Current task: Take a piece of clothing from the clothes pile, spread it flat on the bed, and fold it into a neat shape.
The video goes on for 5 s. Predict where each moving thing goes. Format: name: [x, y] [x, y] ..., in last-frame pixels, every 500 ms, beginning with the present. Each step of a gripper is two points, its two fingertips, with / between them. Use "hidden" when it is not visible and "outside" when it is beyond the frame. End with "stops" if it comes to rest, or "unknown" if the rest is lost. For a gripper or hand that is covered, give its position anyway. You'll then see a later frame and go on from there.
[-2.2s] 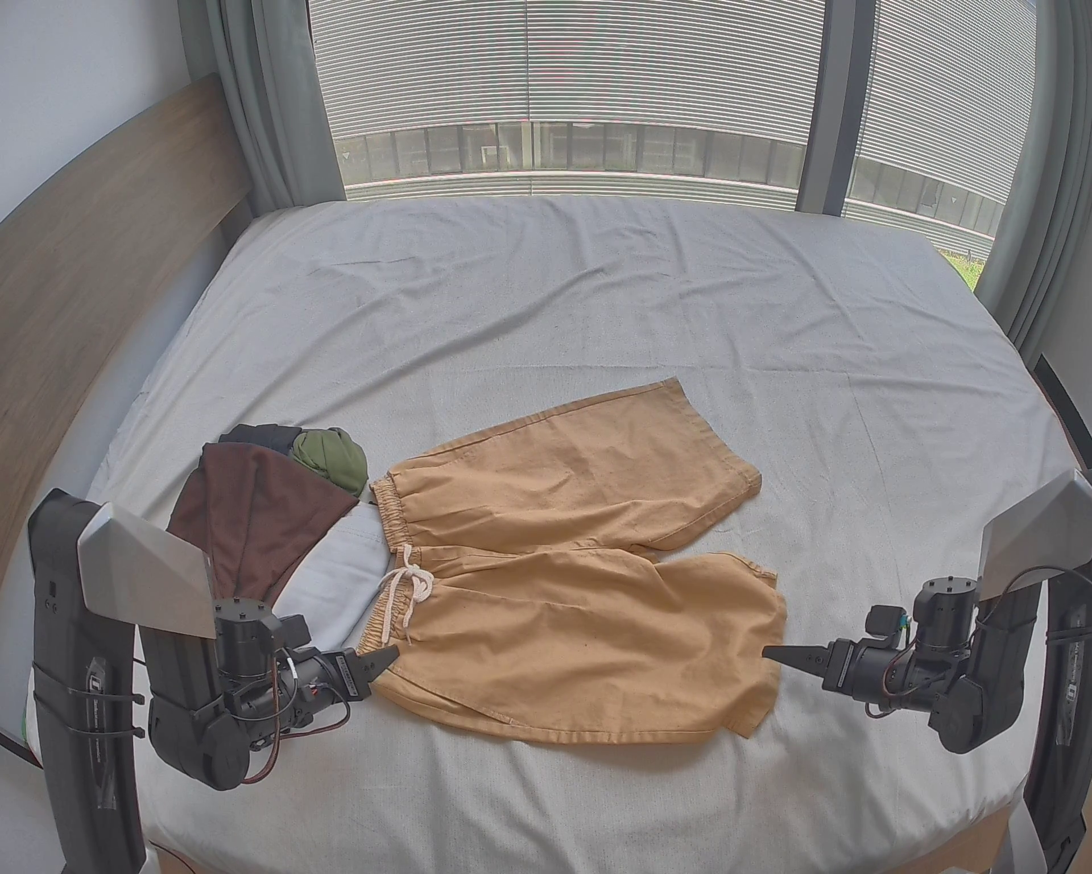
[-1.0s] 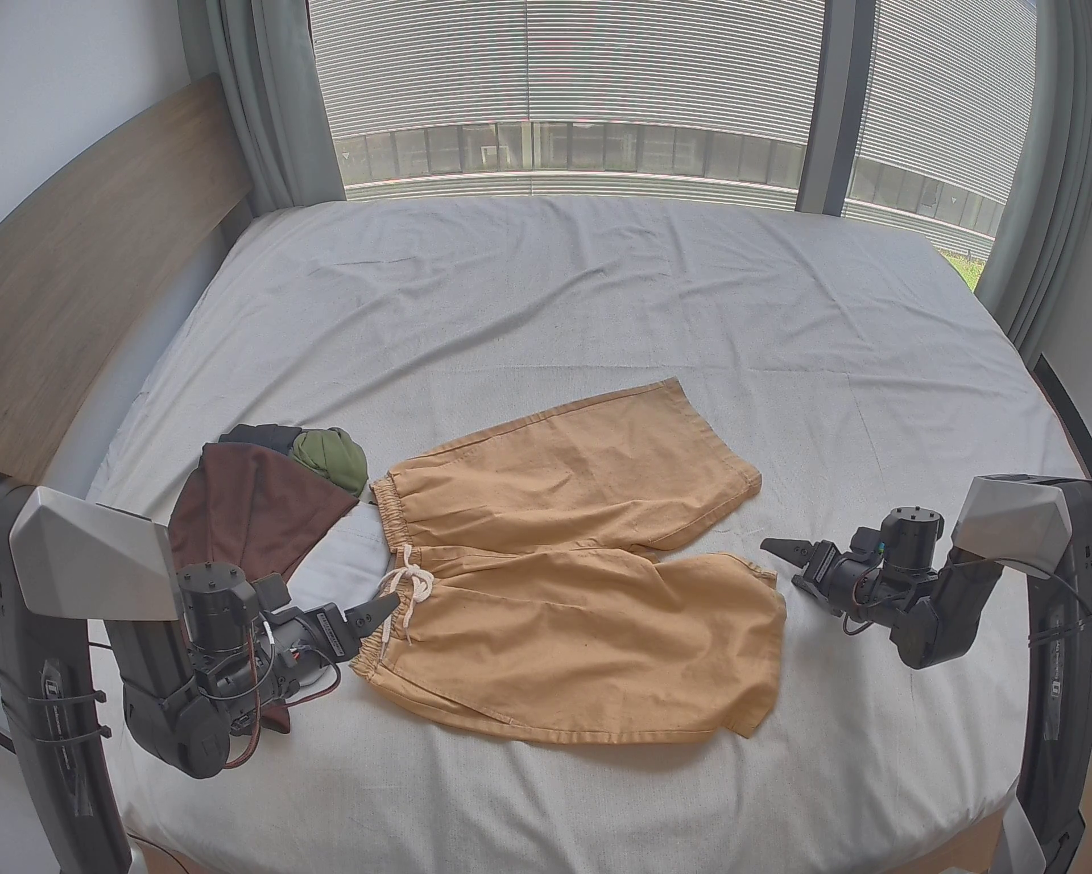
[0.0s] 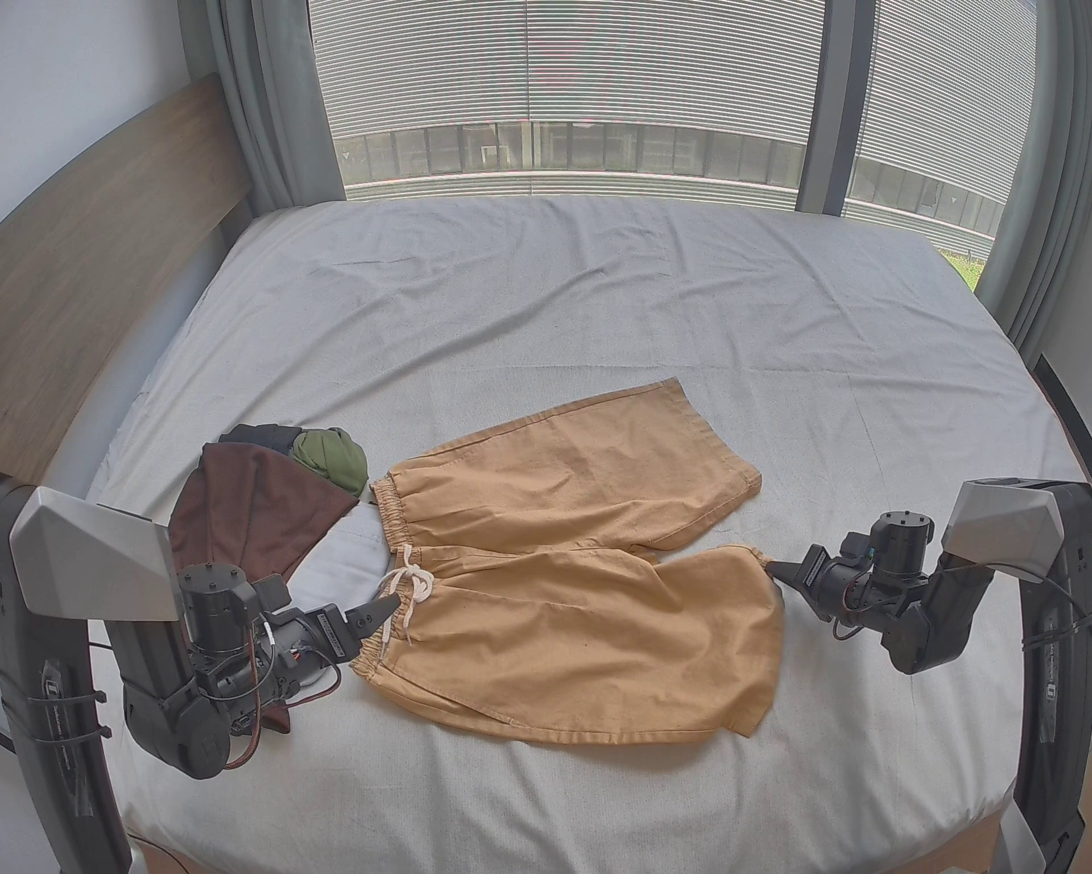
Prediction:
robot's left gripper: [339, 614]/[396, 597] [340, 616]/[397, 600] [341, 622]/[398, 606] [343, 632]/[400, 617] [339, 636]/[396, 620] [340, 650]/[396, 634] [341, 650]/[398, 635] [343, 648]/[399, 632] [343, 647]/[400, 631] [342, 644]/[399, 628] [350, 652]/[407, 637]
robot's right gripper: [769, 563]/[771, 565] [780, 531]/[781, 533] [793, 518]/[795, 520] [787, 510]/[794, 518] [789, 525]/[821, 556] [782, 601]/[820, 619] [758, 669]/[802, 678] [739, 679]/[784, 684] [734, 680]/[779, 684] [756, 685]/[758, 685] [778, 687]/[781, 687]

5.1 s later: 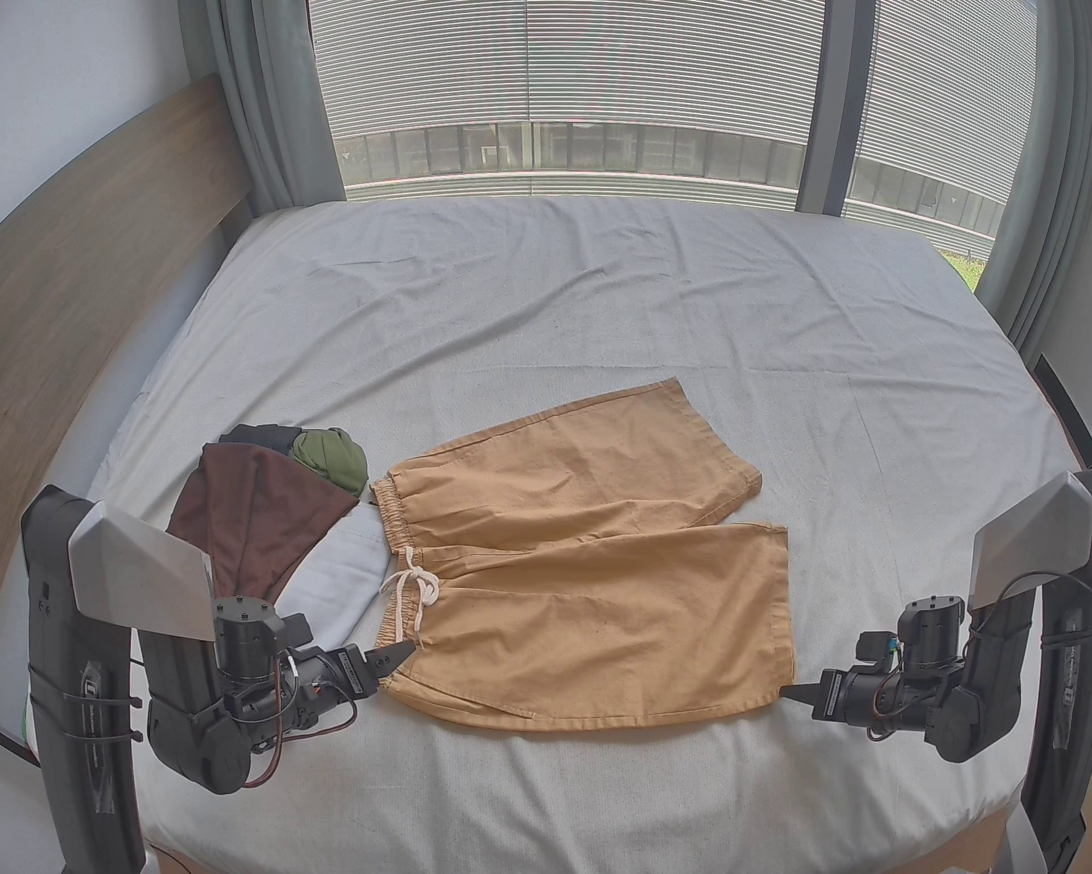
tan drawstring shorts: [587, 565] [587, 565] [587, 565] [587, 573] [586, 594] [583, 597] [581, 576] [579, 554] [580, 537] [582, 522] [584, 514]
robot's left gripper: [353, 657]/[411, 642] [359, 671]/[417, 658] [373, 661]/[403, 654] [383, 675]/[387, 674] [375, 717]/[380, 717] [372, 740]/[377, 740] [373, 689]/[378, 688] [373, 624]/[377, 623] [367, 587]/[371, 585] [365, 567]/[369, 565] [368, 542]/[371, 539]
robot's right gripper: [783, 686]/[786, 687] [785, 681]/[788, 682] [785, 687]/[787, 688] [787, 693]/[790, 694] [796, 718]/[799, 718] [799, 733]/[802, 733] [805, 684]/[807, 684] [806, 605]/[808, 605] [805, 549]/[807, 549] [802, 480]/[805, 481] [796, 422]/[799, 423]

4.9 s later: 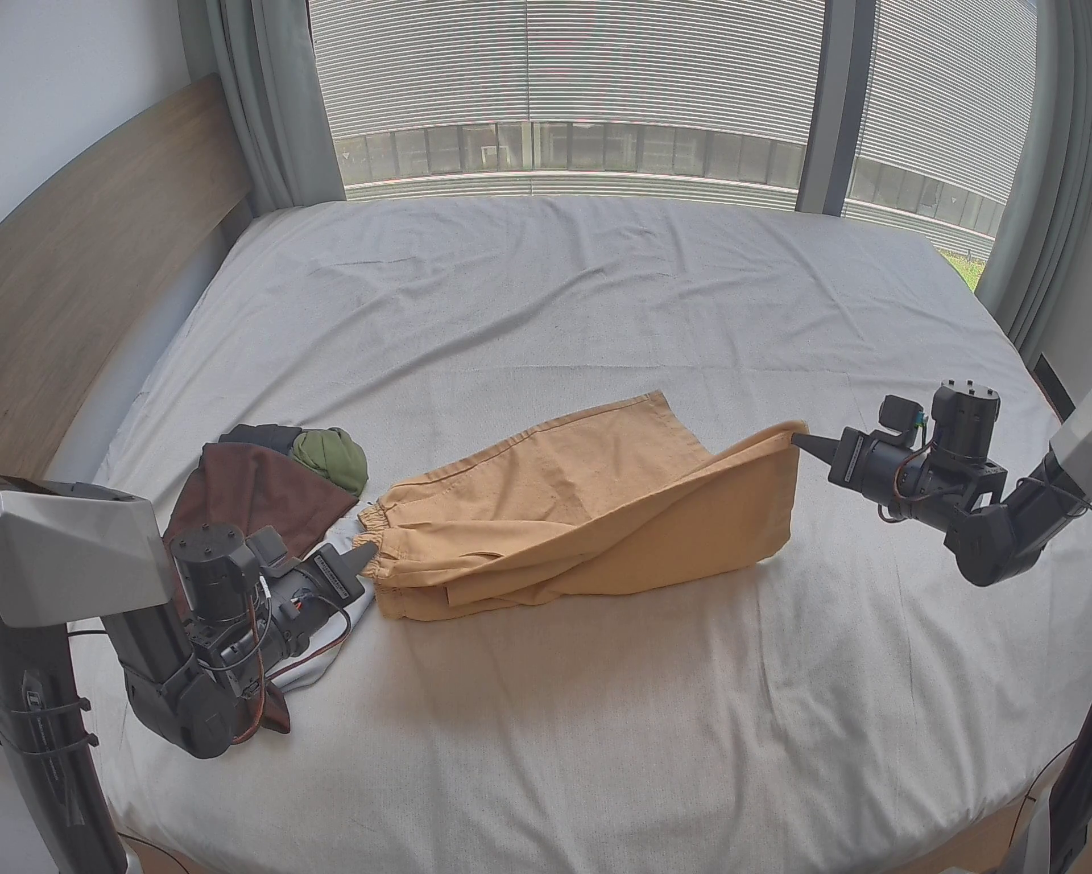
tan drawstring shorts: [584, 515] [585, 509] [582, 505] [578, 502] [568, 503] [555, 509] stops
robot's left gripper: [368, 548]/[372, 546] [366, 529]/[370, 526] [361, 519]/[365, 515] [355, 510]/[358, 506] [348, 520]/[366, 502] [316, 517]/[358, 473] [339, 537]/[386, 499] [343, 554]/[400, 531] [341, 558]/[400, 538] stops
robot's right gripper: [798, 434]/[800, 434] [781, 393]/[783, 394] [755, 379]/[758, 380] [738, 365]/[740, 366] [721, 358]/[730, 361] [701, 357]/[746, 372] [709, 440]/[755, 457] [709, 500]/[759, 516] [689, 529]/[739, 546] [667, 525]/[716, 543] [625, 515]/[674, 536]

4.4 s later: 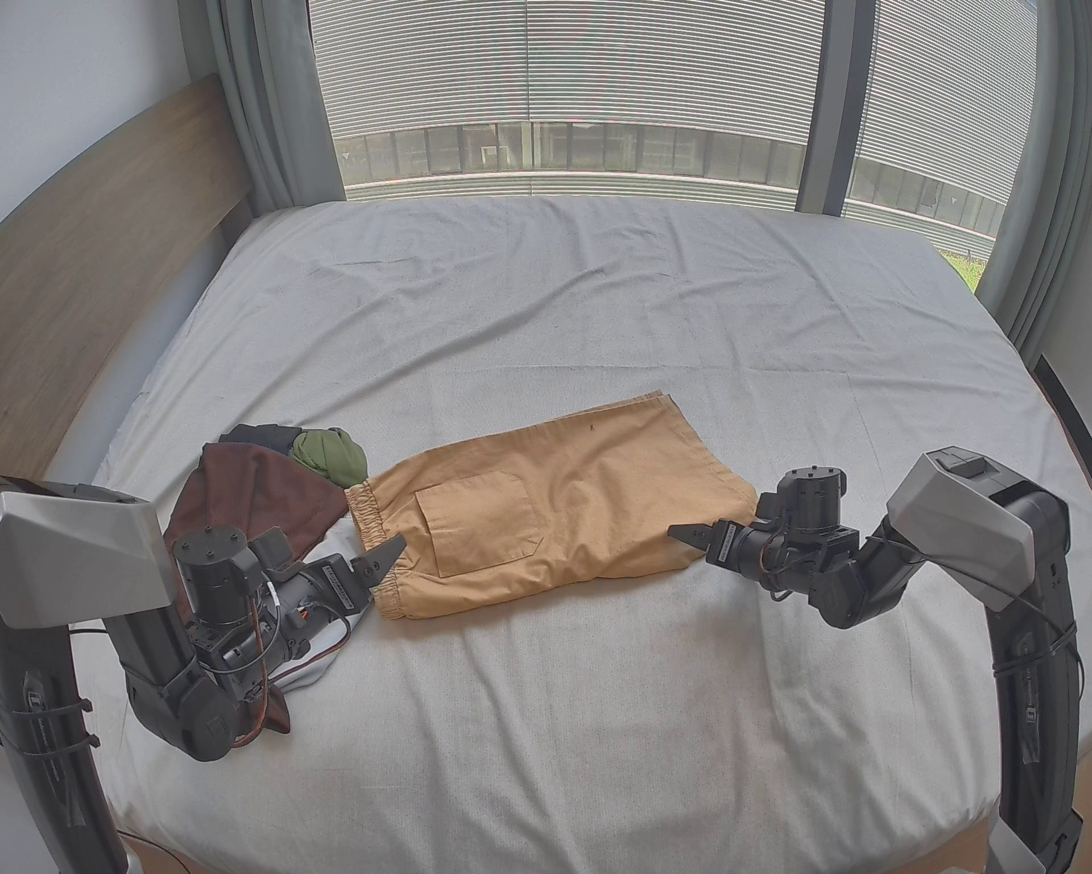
tan drawstring shorts: [555, 509] [557, 512] [559, 516] [561, 519] [589, 546] [616, 575] [637, 604] stops
robot's left gripper: [341, 558]/[400, 538] [340, 560]/[400, 540] [340, 560]/[399, 540] [339, 559]/[397, 539] [339, 559]/[397, 539] [335, 558]/[394, 537] [336, 558]/[394, 538] [336, 558]/[394, 537] [341, 563]/[400, 543] [361, 572]/[422, 557] [388, 600]/[452, 612]
robot's right gripper: [673, 526]/[722, 545] [630, 518]/[678, 540] [627, 515]/[668, 533] [656, 542]/[659, 543] [695, 565]/[699, 566] [721, 626]/[725, 627] [740, 657]/[744, 657] [705, 693]/[769, 691] [631, 716]/[694, 703] [637, 579]/[696, 572] [731, 491]/[776, 493]

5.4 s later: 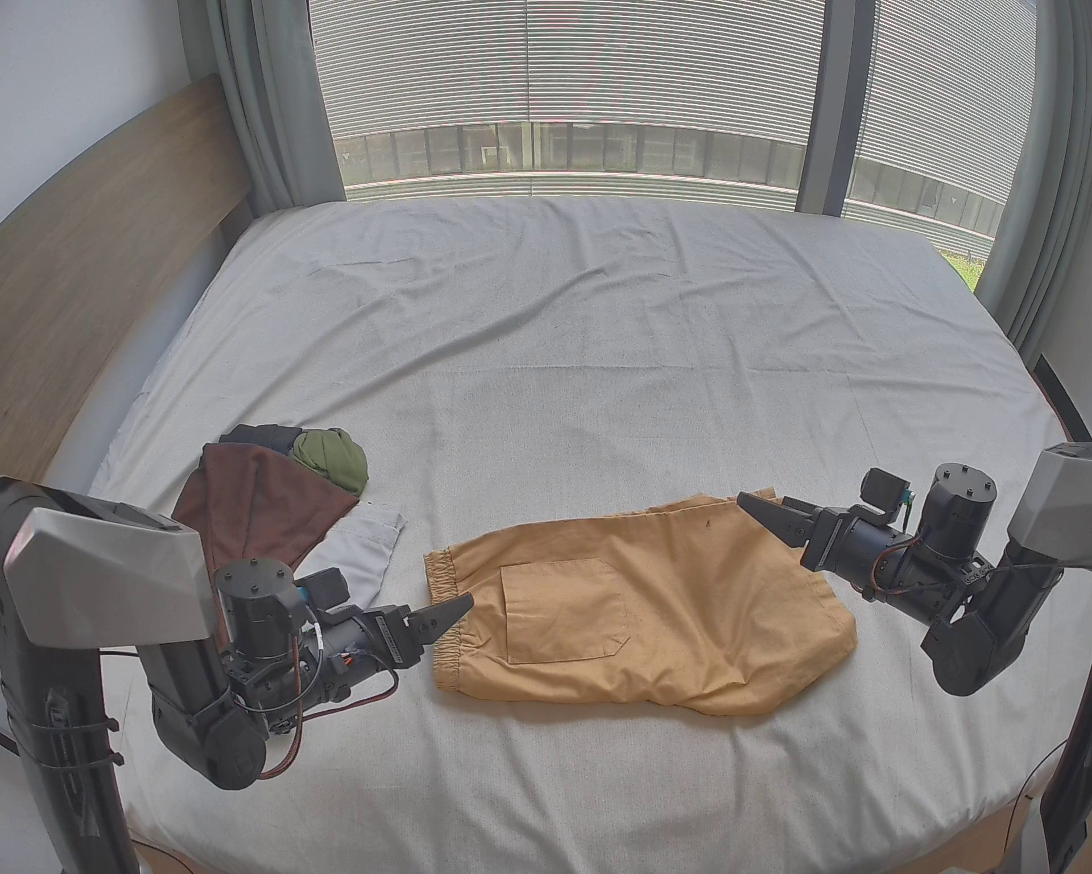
tan drawstring shorts: [642, 608] [642, 608] [642, 608] [642, 608] [642, 607] [642, 606] [641, 606] [635, 606] [611, 609] [587, 611] [582, 611]
robot's left gripper: [407, 606]/[468, 598] [418, 628]/[476, 612] [435, 654]/[491, 633] [441, 667]/[500, 647] [449, 677]/[510, 660] [451, 636]/[507, 611] [450, 634]/[505, 608] [449, 624]/[455, 621] [403, 608]/[409, 605] [379, 600]/[385, 596] [366, 592]/[372, 589]
robot's right gripper: [743, 492]/[787, 496] [744, 493]/[788, 497] [741, 494]/[785, 497] [738, 496]/[782, 499] [736, 496]/[781, 499] [734, 495]/[778, 497] [731, 501]/[776, 503] [729, 506]/[773, 508] [724, 511]/[769, 512] [719, 515]/[764, 515] [716, 519]/[761, 518]

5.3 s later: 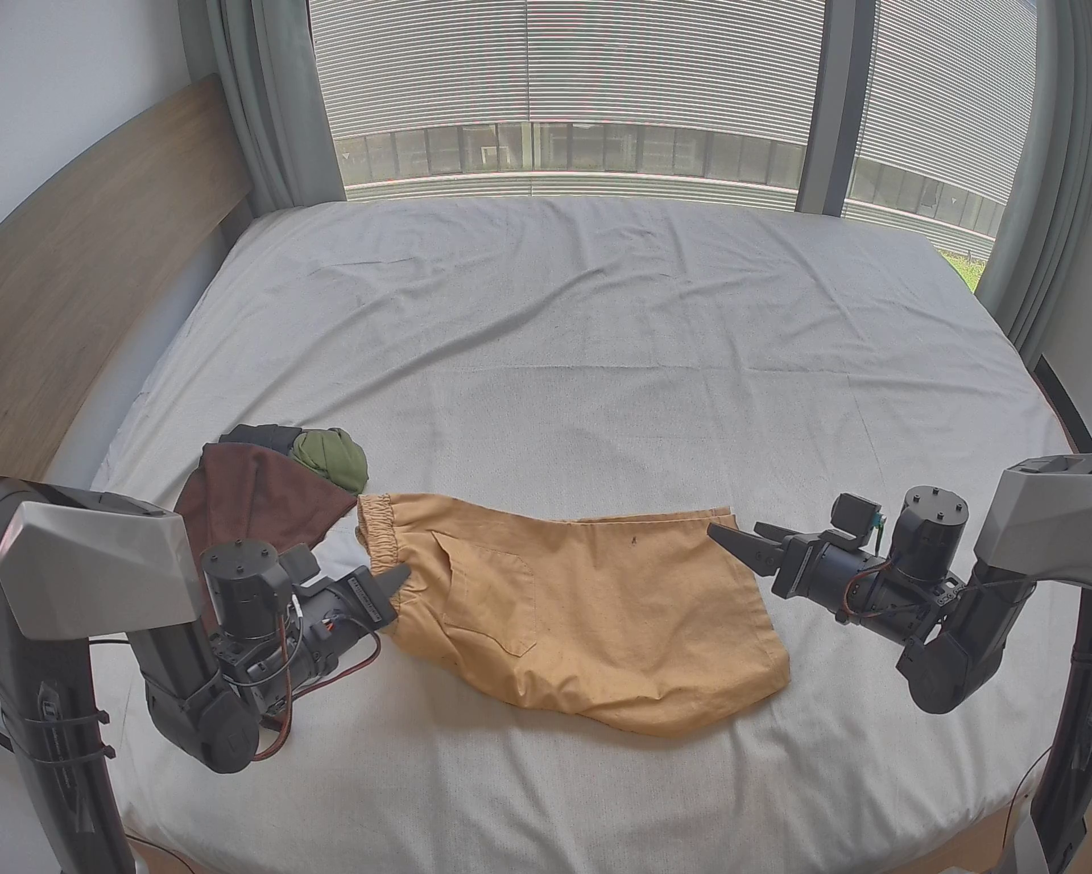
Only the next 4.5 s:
tan drawstring shorts: [582, 611] [595, 602] [605, 601] [618, 600] [635, 600] [647, 607] [660, 614] [670, 619] stops
robot's left gripper: [399, 571]/[405, 568] [469, 522]/[475, 519] [492, 525]/[498, 523] [530, 542]/[537, 540] [590, 524]/[598, 523] [647, 547]/[655, 546] [685, 575]/[693, 575] [676, 590]/[693, 588] [633, 582]/[704, 572] [534, 541]/[603, 527]
robot's right gripper: [714, 522]/[759, 521] [714, 522]/[759, 522] [718, 516]/[763, 516] [726, 504]/[771, 506] [759, 473]/[802, 480] [785, 448]/[827, 459] [788, 444]/[830, 456] [788, 444]/[829, 455] [788, 445]/[829, 456] [778, 457]/[820, 467]

